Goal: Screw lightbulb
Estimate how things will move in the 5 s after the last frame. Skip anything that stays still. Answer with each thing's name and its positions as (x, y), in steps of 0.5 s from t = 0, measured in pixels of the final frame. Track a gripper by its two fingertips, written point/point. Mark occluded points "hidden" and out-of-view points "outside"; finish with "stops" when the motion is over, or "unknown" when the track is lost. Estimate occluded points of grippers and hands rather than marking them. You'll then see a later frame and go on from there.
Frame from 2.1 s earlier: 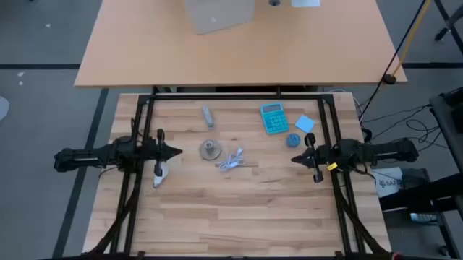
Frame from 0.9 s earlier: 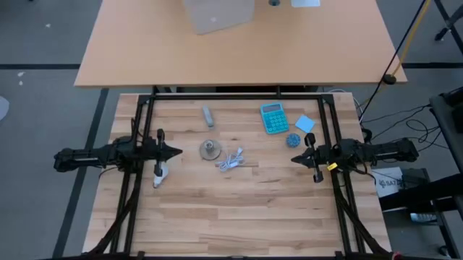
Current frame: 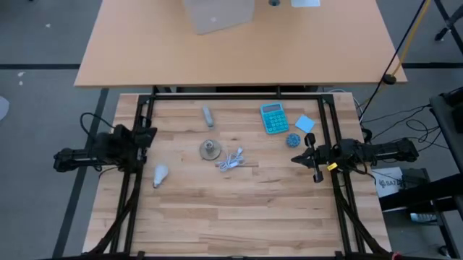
robot's left gripper: (158, 129)/(158, 129) (170, 120)/(170, 120) (198, 123)/(199, 127) (179, 144)/(181, 148) (159, 159)/(168, 168) (153, 167)/(163, 176) (156, 166)/(167, 173) (152, 167)/(165, 174) (154, 169)/(168, 175) (158, 170)/(171, 176) (156, 173)/(169, 180)
robot's right gripper: (291, 160)/(291, 160) (291, 160)/(291, 160) (292, 157)/(292, 157) (303, 135)/(303, 135) (300, 126)/(300, 126) (287, 128)/(287, 128) stops

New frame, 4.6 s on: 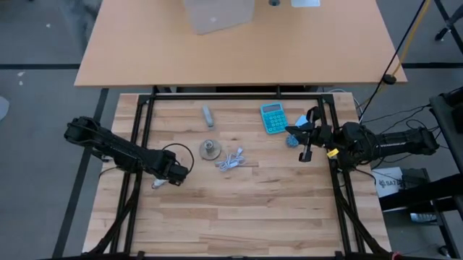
white light bulb: (163, 179) (163, 180) (164, 179) (171, 174) (186, 156) (200, 139) (205, 136) stops
robot's left gripper: (157, 171)/(171, 177) (157, 174)/(169, 180) (159, 174)/(169, 180) (167, 170)/(177, 175) (181, 154)/(191, 161) (196, 131)/(208, 138) (202, 129)/(214, 135) (202, 133)/(213, 139) (203, 132)/(213, 138) (206, 132)/(216, 139) (203, 134)/(213, 140)
robot's right gripper: (286, 127)/(286, 127) (286, 127)/(286, 127) (286, 128)/(286, 128) (286, 127)/(286, 127) (286, 127)/(286, 127) (286, 127)/(286, 127) (287, 127)/(287, 127) (281, 130)/(281, 130) (262, 130)/(262, 130) (255, 125)/(255, 124) (253, 126)/(254, 124)

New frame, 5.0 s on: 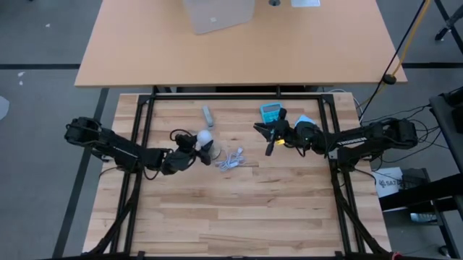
robot's left gripper: (203, 134)/(213, 140) (206, 135)/(215, 142) (207, 135)/(215, 143) (205, 136)/(214, 144) (209, 138)/(217, 146) (210, 138)/(218, 146) (210, 139)/(218, 147) (208, 141)/(216, 150) (204, 141)/(213, 149) (204, 141)/(213, 148) (200, 143)/(210, 150)
robot's right gripper: (253, 126)/(254, 124) (253, 127)/(253, 125) (253, 127)/(253, 125) (253, 126)/(253, 124) (244, 133)/(244, 131) (226, 140)/(226, 136) (221, 141)/(222, 138) stops

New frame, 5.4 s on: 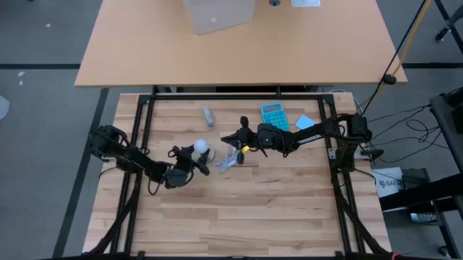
robot's left gripper: (200, 143)/(210, 149) (200, 143)/(210, 150) (200, 142)/(212, 150) (202, 139)/(214, 147) (202, 139)/(214, 147) (199, 133)/(211, 142) (189, 127)/(200, 138) (179, 138)/(180, 139) (173, 130)/(173, 130) (174, 143)/(174, 143) (182, 159)/(182, 159)
robot's right gripper: (221, 138)/(221, 138) (221, 139)/(221, 139) (221, 140)/(221, 140) (221, 140)/(221, 140) (221, 141)/(221, 141) (221, 141)/(221, 141) (220, 142)/(221, 142) (215, 152)/(214, 144) (211, 148)/(208, 135) (210, 149)/(206, 137) (207, 146)/(203, 134)

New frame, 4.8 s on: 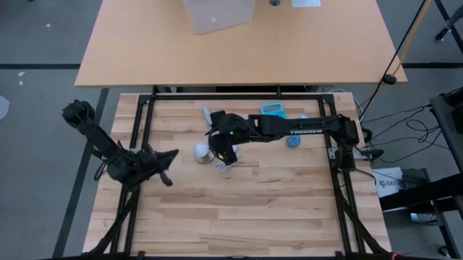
white light bulb: (200, 149) (200, 149) (200, 149) (201, 149) (203, 149) (206, 148) (208, 148) stops
round metal lamp socket: (204, 153) (204, 153) (204, 153) (204, 153) (206, 153) (209, 152) (211, 152) (213, 152) (215, 152) (215, 152) hidden
coiled white power cord: (228, 161) (228, 161) (228, 161) (228, 161) (230, 161) (232, 161) (234, 161) stops
robot's left gripper: (178, 152)/(178, 152) (191, 168)/(191, 168) (185, 157)/(185, 157) (188, 158)/(188, 158) (195, 157)/(195, 157) (199, 154)/(199, 154) (205, 154)/(205, 154) (203, 153)/(203, 153) (197, 151)/(197, 151) stops
robot's right gripper: (209, 147)/(205, 135) (207, 146)/(203, 133) (207, 146)/(203, 134) (207, 146)/(203, 134) (207, 146)/(203, 134) (209, 146)/(205, 134) (218, 147)/(214, 135) (219, 152)/(215, 140) (217, 153)/(212, 141) (214, 155)/(209, 141) (207, 156)/(203, 142)

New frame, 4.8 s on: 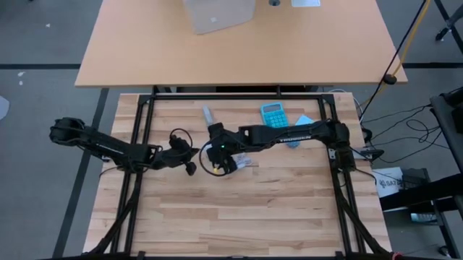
robot's right gripper: (211, 157)/(206, 144) (204, 154)/(200, 140) (207, 156)/(202, 141) (210, 156)/(205, 137) (211, 159)/(205, 141) (211, 154)/(206, 139) (211, 154)/(207, 138) (210, 151)/(208, 138) (209, 147)/(209, 134) stops

